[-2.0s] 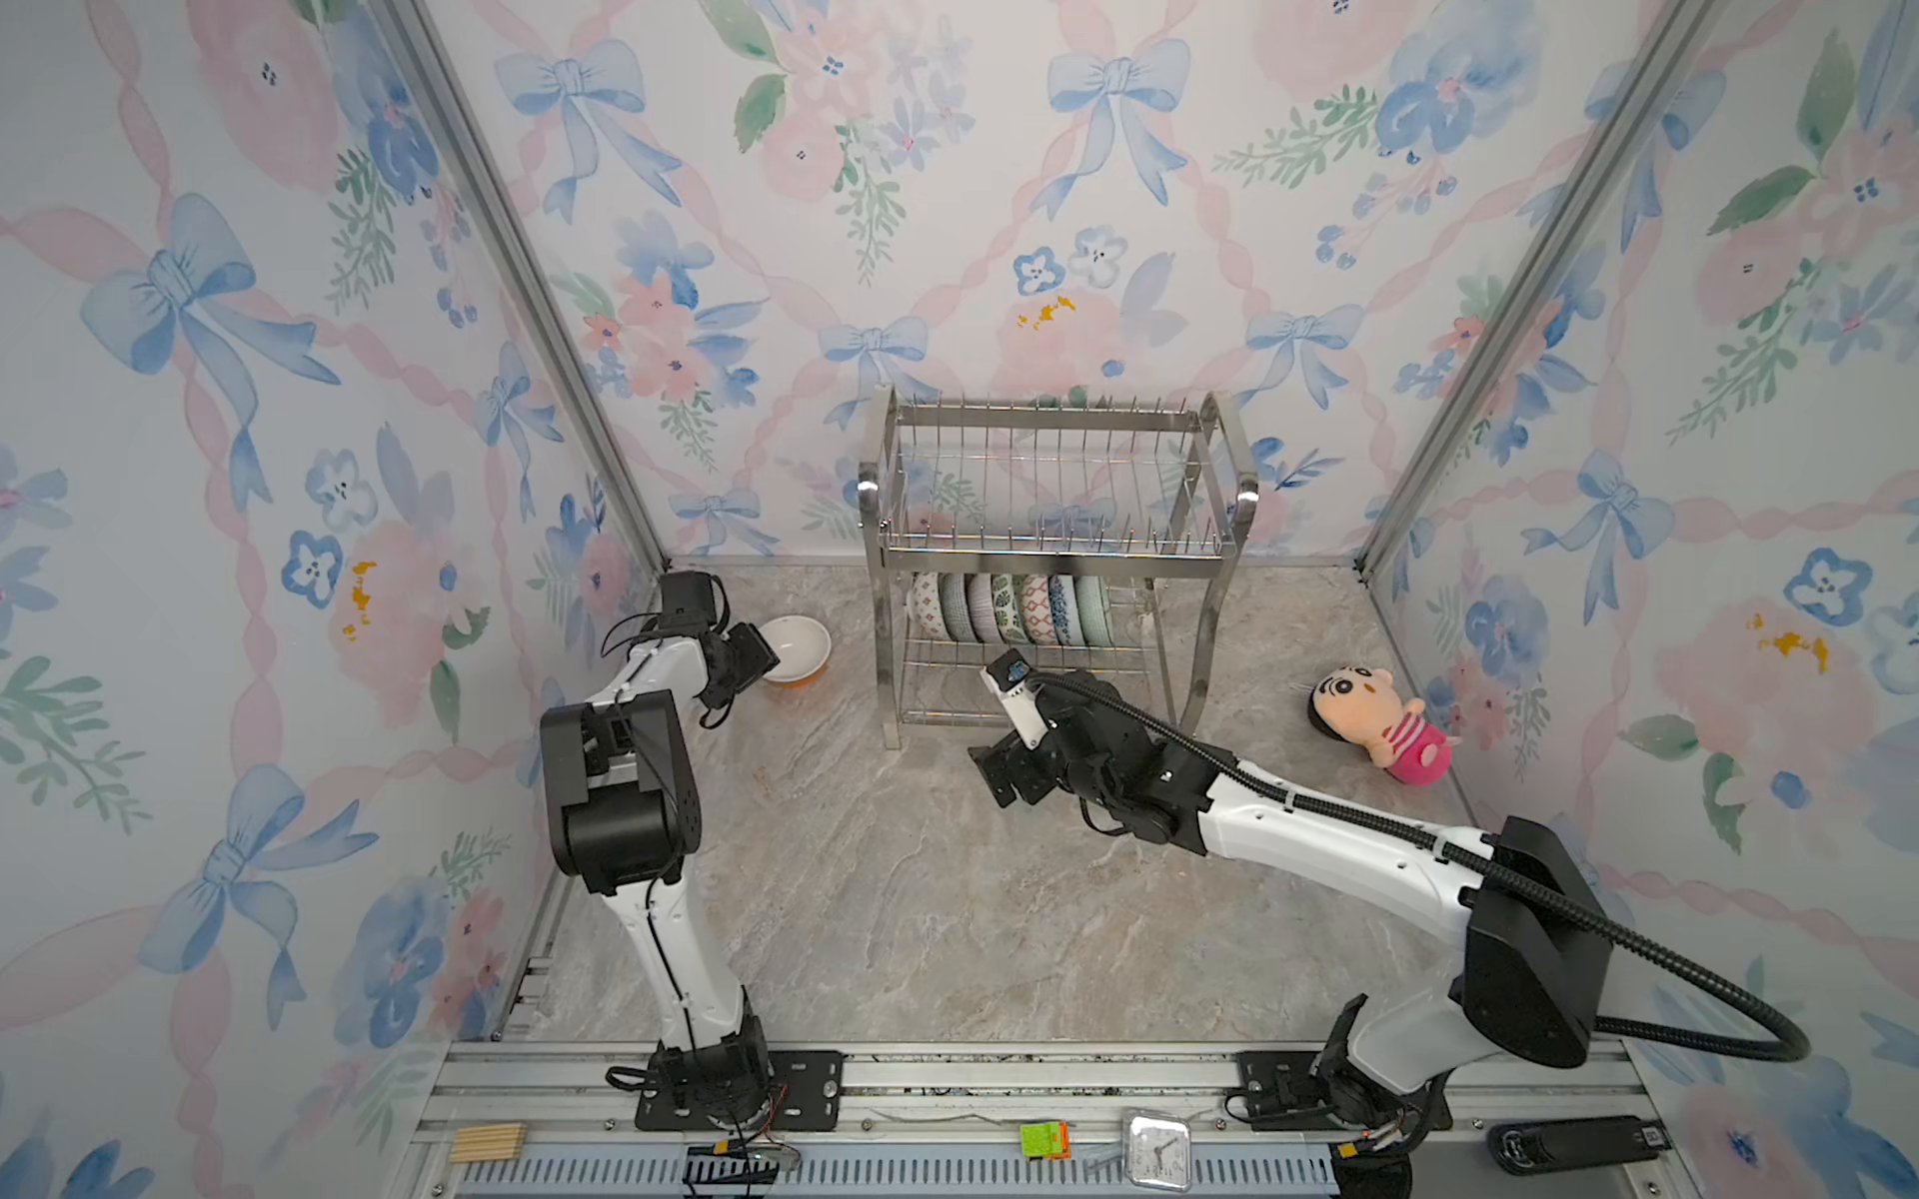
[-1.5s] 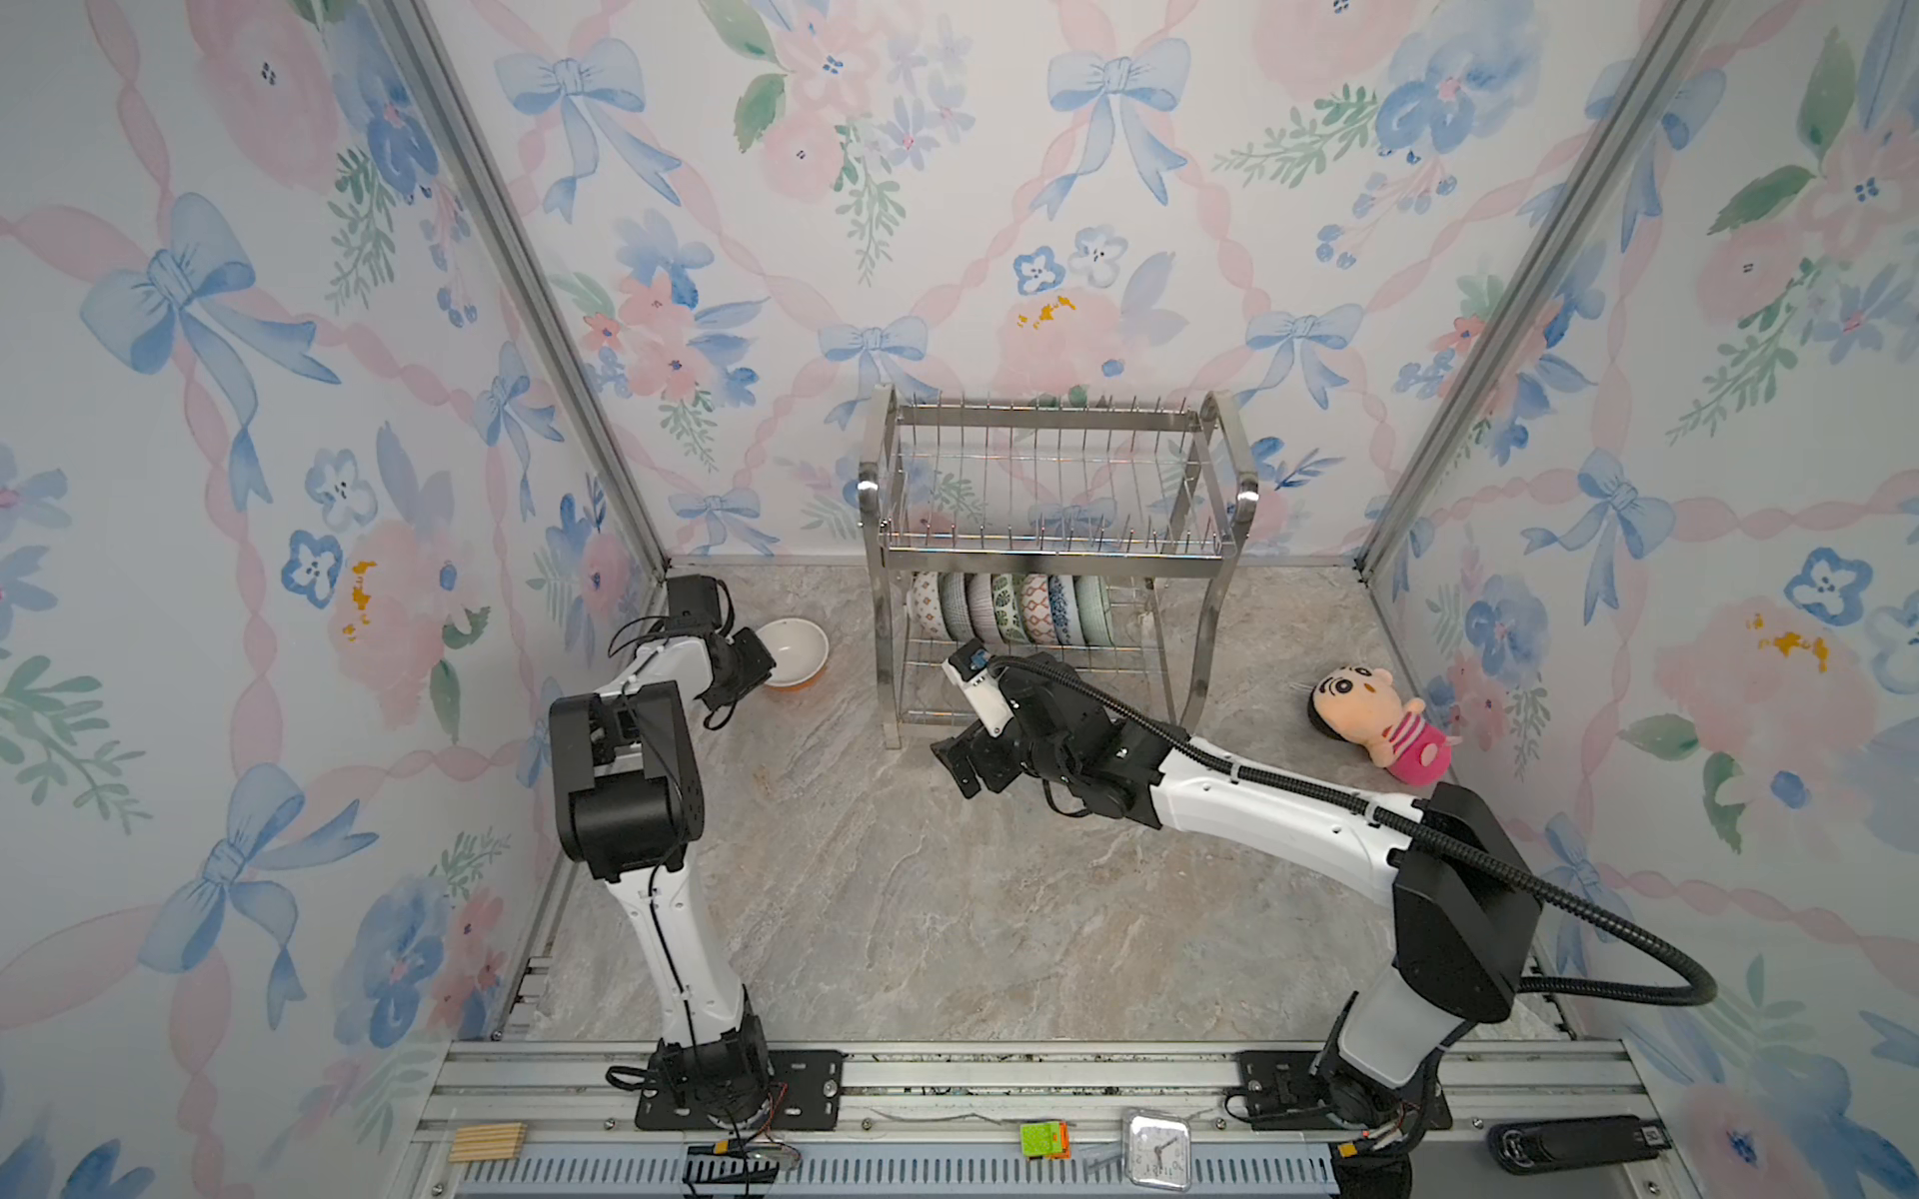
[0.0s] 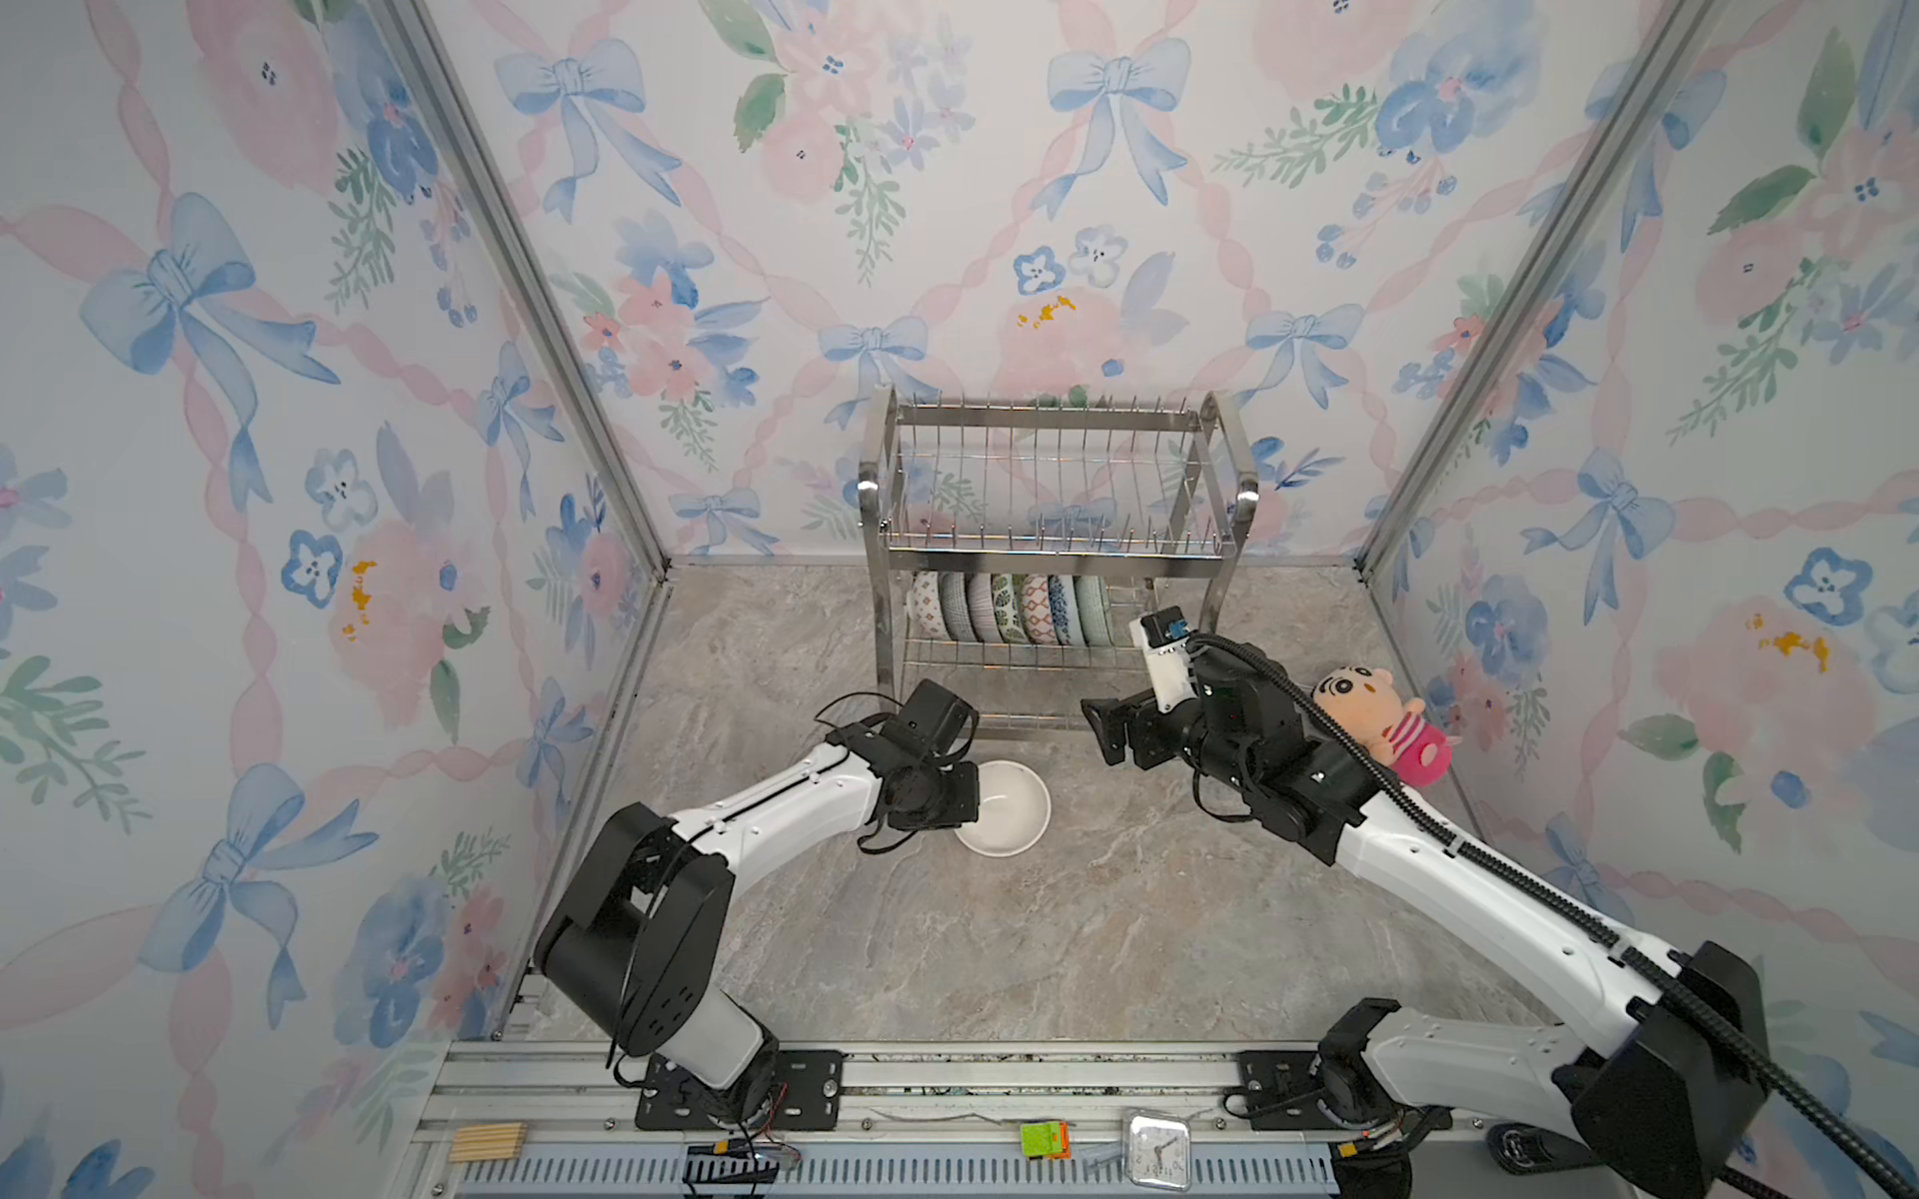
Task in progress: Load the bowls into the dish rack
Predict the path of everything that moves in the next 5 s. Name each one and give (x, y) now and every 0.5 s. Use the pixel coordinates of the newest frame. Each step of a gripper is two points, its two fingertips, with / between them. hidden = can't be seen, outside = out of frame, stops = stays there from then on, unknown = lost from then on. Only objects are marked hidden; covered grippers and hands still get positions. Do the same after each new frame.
orange bowl with white interior: (1002, 806) (1020, 806) (1039, 806) (1046, 806) (1046, 806) hidden hidden hidden hidden hidden (1298, 746)
robot's left gripper: (961, 811)/(966, 810) (1008, 799)/(1012, 799) (1003, 801)/(1017, 802) (954, 764)/(1019, 762) (869, 771)/(928, 746) (870, 819)/(916, 784) (874, 817)/(917, 782) (885, 817)/(928, 782) (919, 795)/(965, 769) (998, 774)/(1049, 754) (1055, 730)/(1111, 713)
robot's right gripper: (1084, 704)/(1152, 677) (1098, 716)/(1165, 690) (1098, 717)/(1164, 692) (1084, 736)/(1150, 709) (1009, 808)/(1072, 777) (967, 820)/(1015, 799) (989, 818)/(1001, 813) (994, 807)/(999, 805) (1065, 786)/(1070, 784) (1232, 760)/(1237, 761) (1281, 703)/(1285, 705)

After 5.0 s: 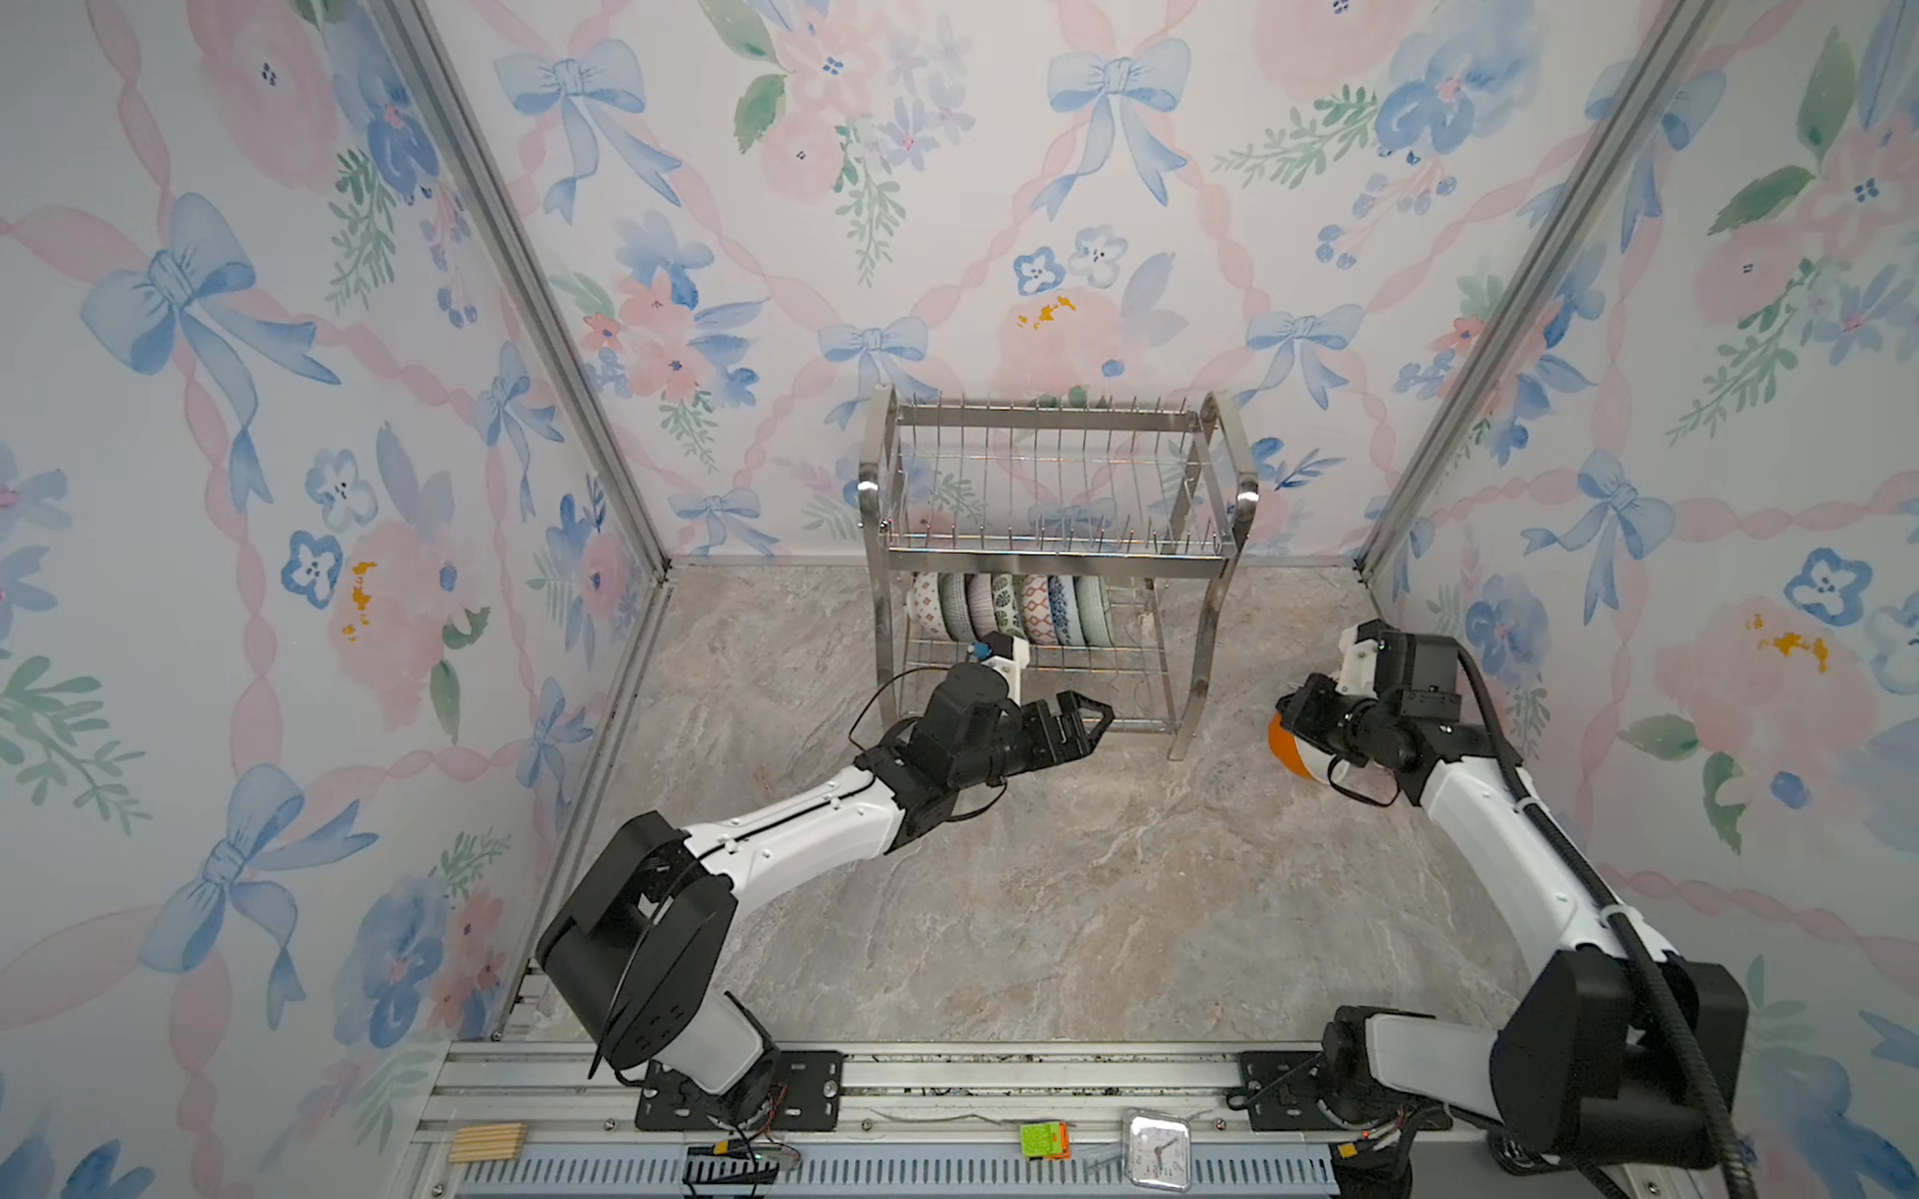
orange bowl with white interior: (1298, 746) (1250, 620) (1196, 603) (1164, 599) (1151, 599) (1137, 599) (1124, 599) (1117, 599) stops
robot's left gripper: (1055, 730)/(1111, 713) (1054, 709)/(1112, 691) (1040, 701)/(1098, 682) (1031, 703)/(1090, 683) stops
robot's right gripper: (1281, 703)/(1285, 705) (1245, 590)/(1247, 592) (1184, 570)/(1186, 572) (1160, 568)/(1162, 570) (1151, 566)/(1152, 568) (1143, 564)/(1143, 566) (1130, 565)/(1130, 567) (1121, 566)/(1121, 568) stops

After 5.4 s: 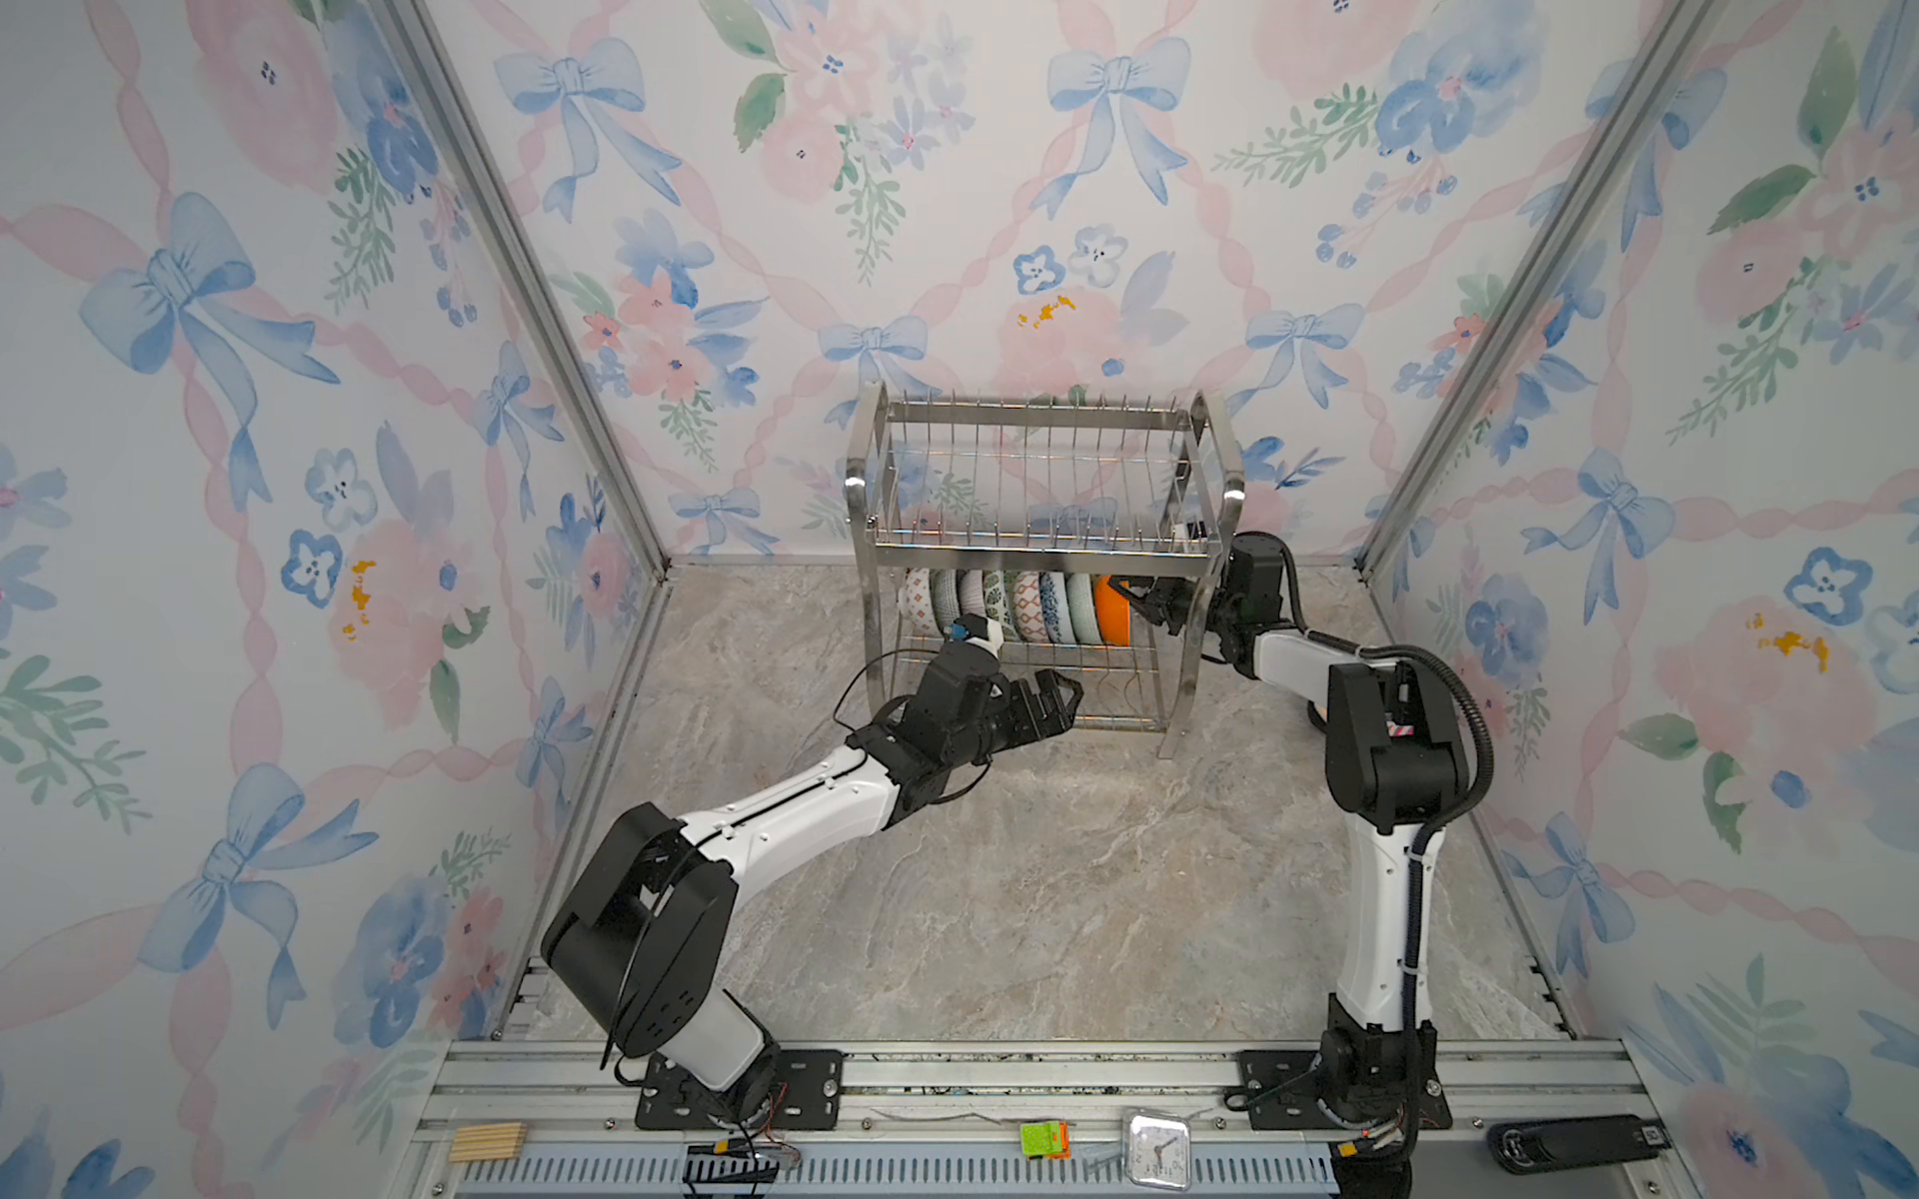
robot's left gripper: (1020, 710)/(1081, 690) (1019, 706)/(1079, 687) (1018, 706)/(1079, 686) (1017, 705)/(1079, 687) (1012, 704)/(1073, 685) (910, 681)/(977, 662) (709, 692)/(781, 652) (630, 777)/(696, 727) (680, 760)/(751, 725) (728, 728)/(804, 718) (740, 732)/(815, 728)
robot's right gripper: (1112, 582)/(1113, 585) (1111, 584)/(1115, 591) (1123, 584)/(1128, 595) (1120, 582)/(1127, 597) (1151, 578)/(1157, 597) (1225, 577)/(1239, 612) (1256, 604)/(1301, 639) (1291, 709)/(1361, 738) (1258, 743)/(1334, 755) (1252, 732)/(1327, 741) (1255, 711)/(1328, 720)

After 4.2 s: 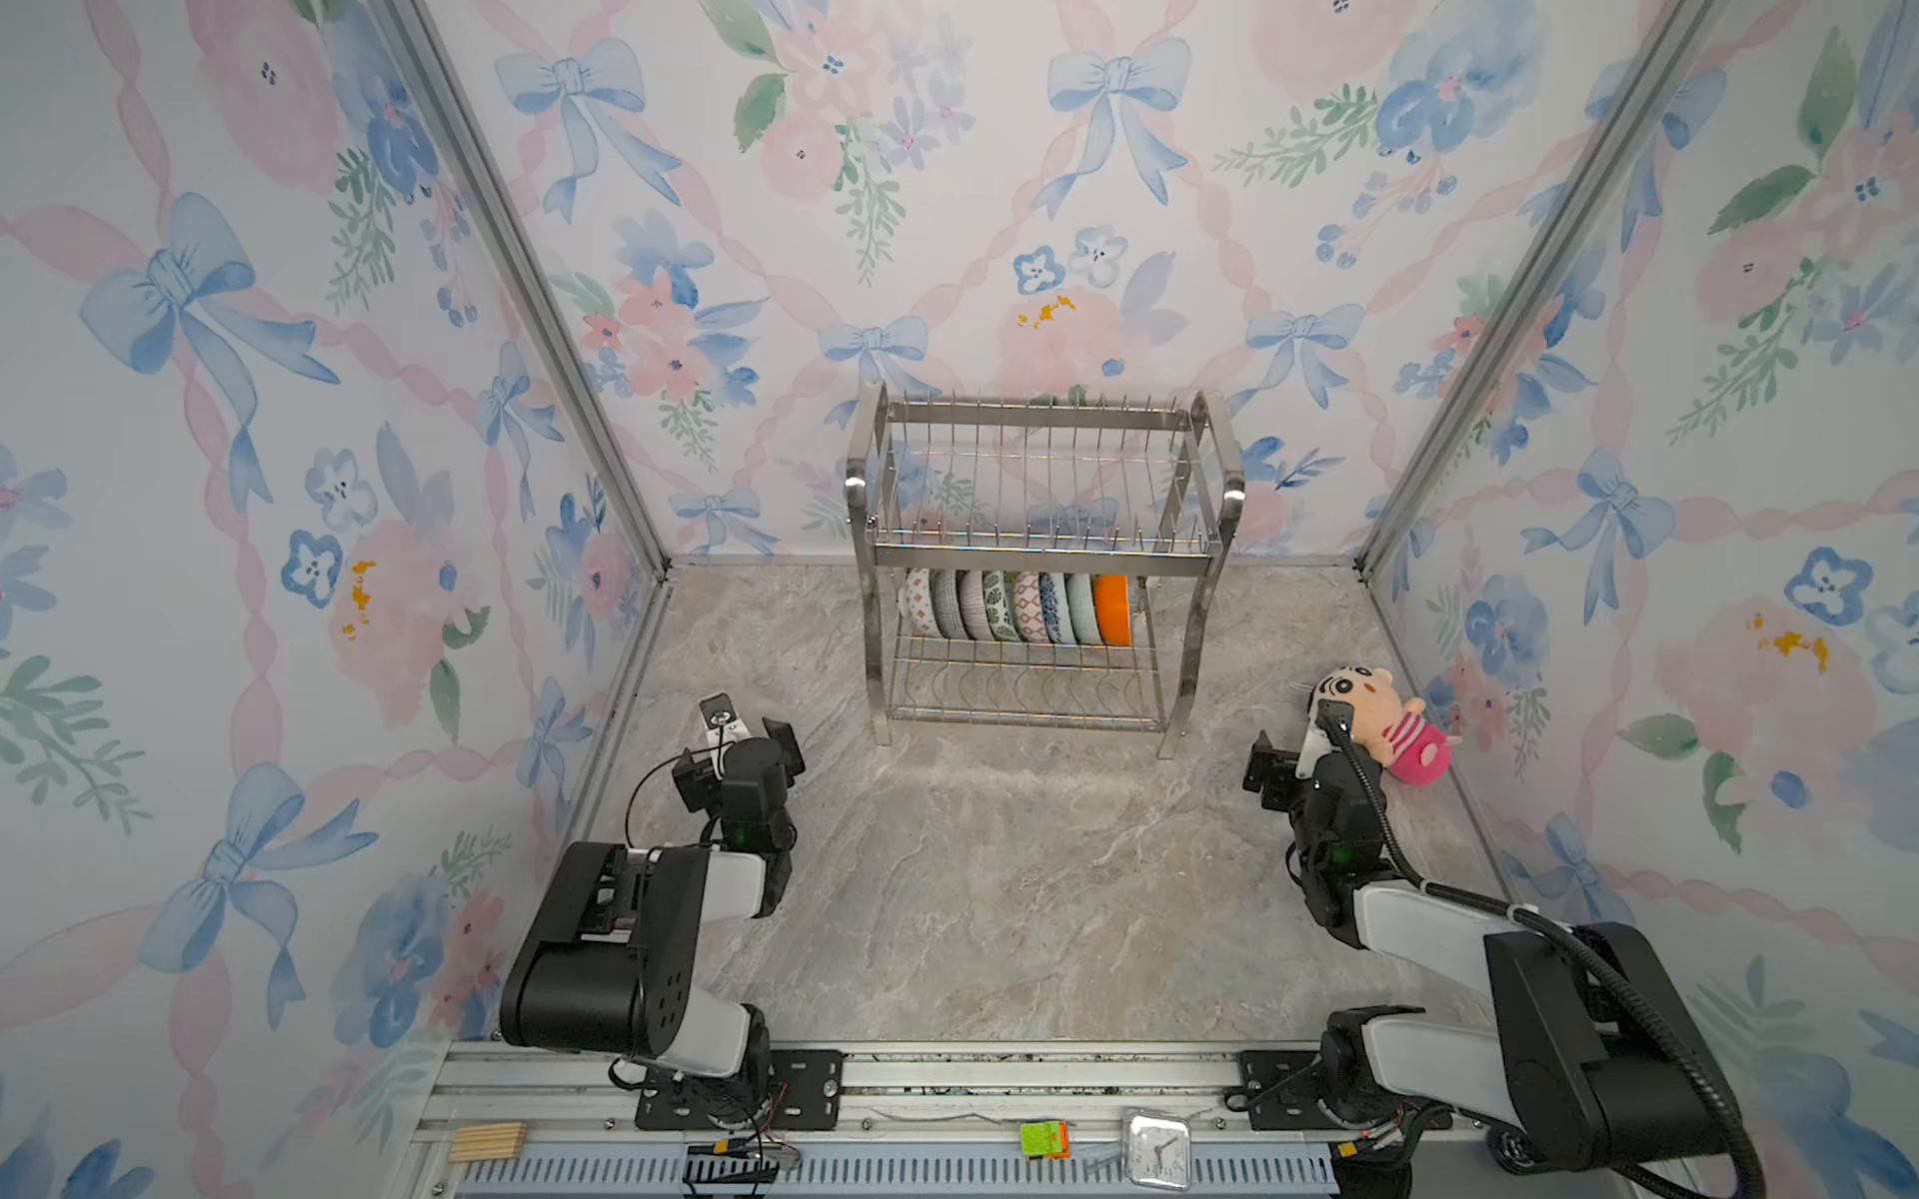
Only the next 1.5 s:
robot's left gripper: (694, 749)/(768, 722) (736, 737)/(811, 732) stops

